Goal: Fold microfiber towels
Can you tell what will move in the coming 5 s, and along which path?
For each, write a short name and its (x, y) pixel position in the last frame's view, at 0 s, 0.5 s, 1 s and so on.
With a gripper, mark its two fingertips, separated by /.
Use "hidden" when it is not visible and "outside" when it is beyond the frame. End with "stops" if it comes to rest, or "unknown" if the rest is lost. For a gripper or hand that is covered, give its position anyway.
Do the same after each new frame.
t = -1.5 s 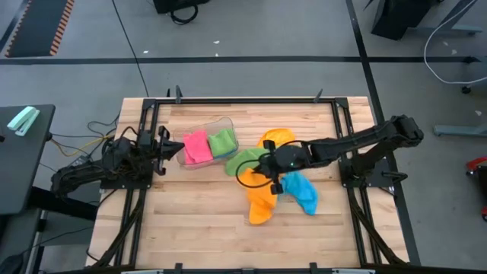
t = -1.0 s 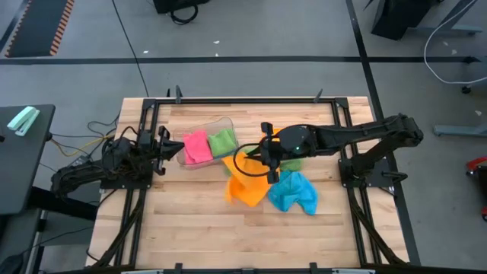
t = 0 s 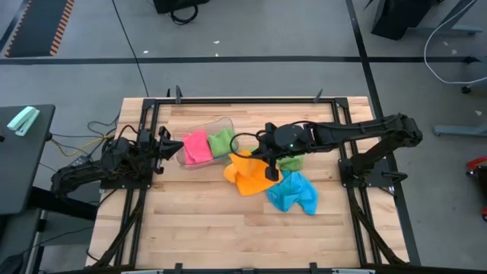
orange microfiber towel: (252, 173) (251, 176) (250, 179) (248, 180) (242, 179) (236, 177) (228, 176) (216, 177) (216, 180) (219, 195) (223, 213)
robot's left gripper: (184, 144)/(184, 145) (186, 145)/(185, 146) (185, 147)/(184, 147) (189, 158)/(189, 158) (194, 168)/(193, 171) (198, 166)/(196, 174) (199, 156)/(199, 166) (199, 158)/(199, 166) (199, 163)/(199, 164) (199, 168)/(199, 168) (198, 192)/(198, 192)
robot's right gripper: (249, 158)/(249, 157) (250, 177)/(250, 176) (239, 184)/(239, 183) (226, 181)/(226, 181) (219, 178)/(219, 177) (211, 165)/(211, 164) (209, 165)/(209, 164) (206, 163)/(206, 162) (210, 171)/(210, 171) (223, 182)/(223, 181) (230, 204)/(230, 203)

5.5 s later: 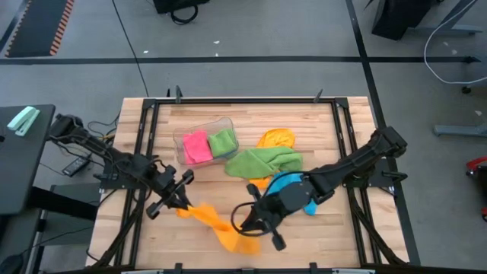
orange microfiber towel: (227, 231) (232, 208) (235, 194) (237, 190) (237, 189) (237, 188) (236, 189) (234, 189) (232, 190) (230, 213) (231, 222)
robot's left gripper: (193, 210)/(192, 211) (208, 195)/(208, 196) (216, 176)/(216, 178) (216, 172)/(217, 174) (216, 172)/(216, 173) (214, 173)/(215, 178) (209, 173)/(210, 178) (210, 173)/(211, 178) (206, 174)/(208, 179) (208, 180)/(207, 187) (209, 190)/(207, 196)
robot's right gripper: (238, 231)/(237, 230) (238, 189)/(238, 188) (241, 171)/(241, 170) (239, 167)/(239, 166) (240, 170)/(240, 169) (245, 165)/(245, 157) (239, 191)/(238, 179) (236, 211)/(236, 199) (222, 220)/(222, 208) (242, 249)/(238, 239) (247, 242)/(243, 231)

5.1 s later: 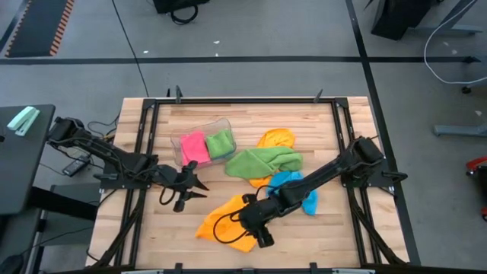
orange microfiber towel: (232, 223) (234, 224) (235, 224) (235, 224) (234, 221) (230, 215) (228, 209) stops
robot's left gripper: (209, 191)/(207, 197) (212, 197)/(210, 204) (212, 207)/(210, 216) (217, 209)/(216, 217) (214, 194)/(214, 195) (218, 168)/(218, 170) (217, 168)/(216, 172) (216, 169)/(214, 177) stops
robot's right gripper: (246, 236)/(242, 224) (247, 226)/(243, 214) (247, 223)/(244, 211) (245, 220)/(243, 208) (248, 219)/(245, 207) (255, 205)/(254, 194) (255, 202)/(253, 190) (245, 211)/(243, 199) (247, 210)/(245, 200) (250, 209)/(249, 200) (251, 205)/(251, 202)

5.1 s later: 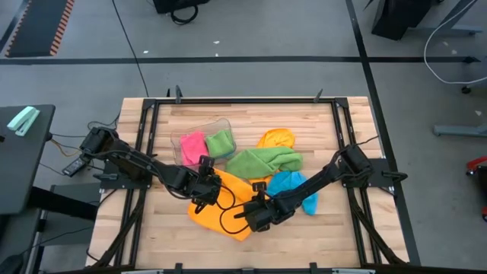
robot's left gripper: (215, 173)/(213, 181) (217, 191)/(215, 200) (218, 190)/(215, 199) (216, 183)/(214, 191) (212, 178)/(211, 186) (211, 178)/(210, 186) (219, 178)/(219, 186) stops
robot's right gripper: (251, 204)/(251, 202) (254, 201)/(254, 199) (258, 185)/(259, 183) (264, 182)/(265, 175) (259, 189)/(259, 178) (253, 203)/(252, 192) (247, 200)/(248, 189) (251, 202)/(252, 192) stops

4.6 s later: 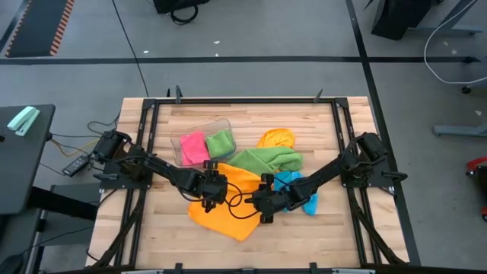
robot's left gripper: (220, 177)/(219, 185) (220, 177)/(219, 185) (220, 177)/(220, 186) (222, 178)/(221, 186) (217, 170)/(215, 178) (222, 171)/(221, 179) (224, 172)/(222, 180) (223, 175)/(221, 183) (218, 177)/(216, 185) (214, 187)/(211, 195) (218, 192)/(215, 200)
robot's right gripper: (253, 201)/(253, 193) (252, 197)/(253, 188) (253, 197)/(254, 189) (255, 196)/(256, 188) (256, 193)/(256, 185) stops

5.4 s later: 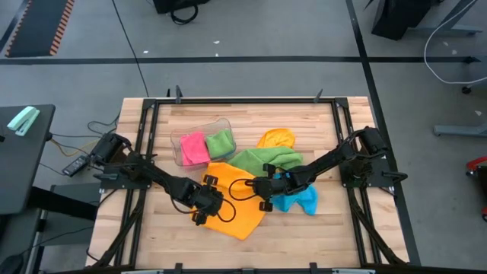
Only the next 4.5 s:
robot's left gripper: (216, 197)/(213, 206) (214, 204)/(211, 212) (213, 204)/(210, 212) (213, 205)/(210, 213) (213, 205)/(210, 213) (214, 204)/(211, 212) (215, 203)/(212, 211) (215, 202)/(213, 210) (212, 198)/(210, 206) (223, 190)/(222, 198)

